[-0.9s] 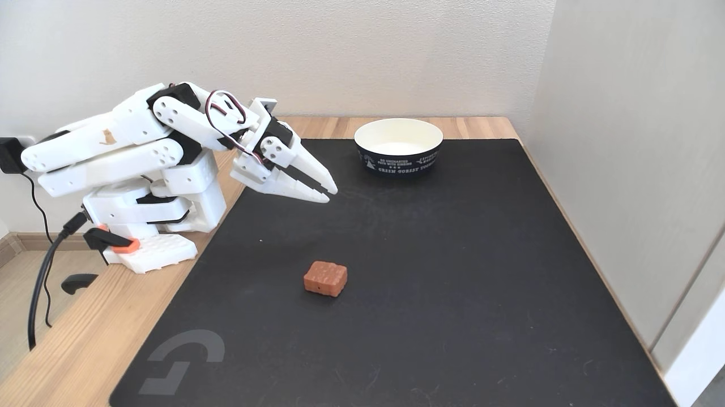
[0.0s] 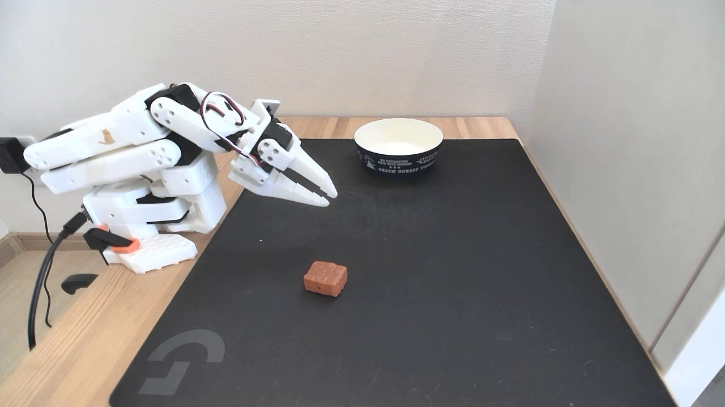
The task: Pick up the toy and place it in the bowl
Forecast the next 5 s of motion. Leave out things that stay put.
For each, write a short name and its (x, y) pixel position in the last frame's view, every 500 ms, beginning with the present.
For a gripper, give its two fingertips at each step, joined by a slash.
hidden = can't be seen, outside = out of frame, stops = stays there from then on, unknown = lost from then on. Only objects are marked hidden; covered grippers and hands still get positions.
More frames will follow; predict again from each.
reddish-brown toy block: (325, 278) (325, 278) (325, 278) (325, 278) (325, 278) (325, 278) (325, 278) (325, 278) (325, 278) (325, 278) (353, 254)
gripper: (331, 202)/(331, 201) (332, 202)/(336, 197) (331, 202)/(352, 177) (318, 179)/(353, 166) (287, 237)/(330, 250) (312, 270)/(356, 275) (301, 270)/(344, 276) (288, 280)/(330, 290) (291, 286)/(332, 297) (303, 281)/(344, 291) (306, 279)/(314, 281)

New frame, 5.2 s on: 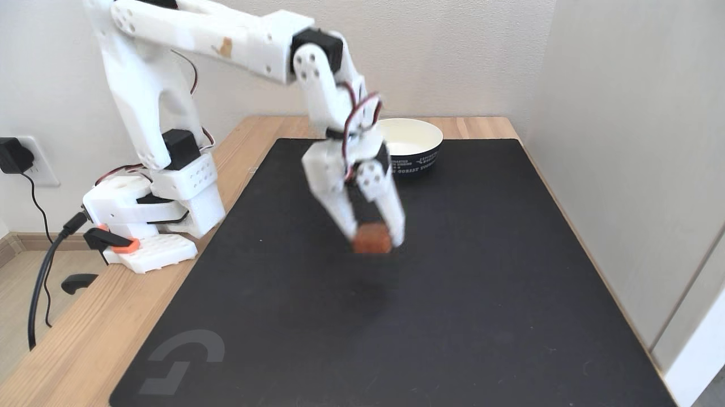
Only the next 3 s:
reddish-brown toy block: (372, 239) (427, 88) (384, 133) (400, 147) (413, 158) stops
gripper: (361, 241)/(369, 241) (420, 84)/(425, 80) (379, 137)/(384, 135) (390, 126)/(405, 118) (381, 142)/(383, 140) (332, 208)/(334, 205) (326, 213)/(329, 210)

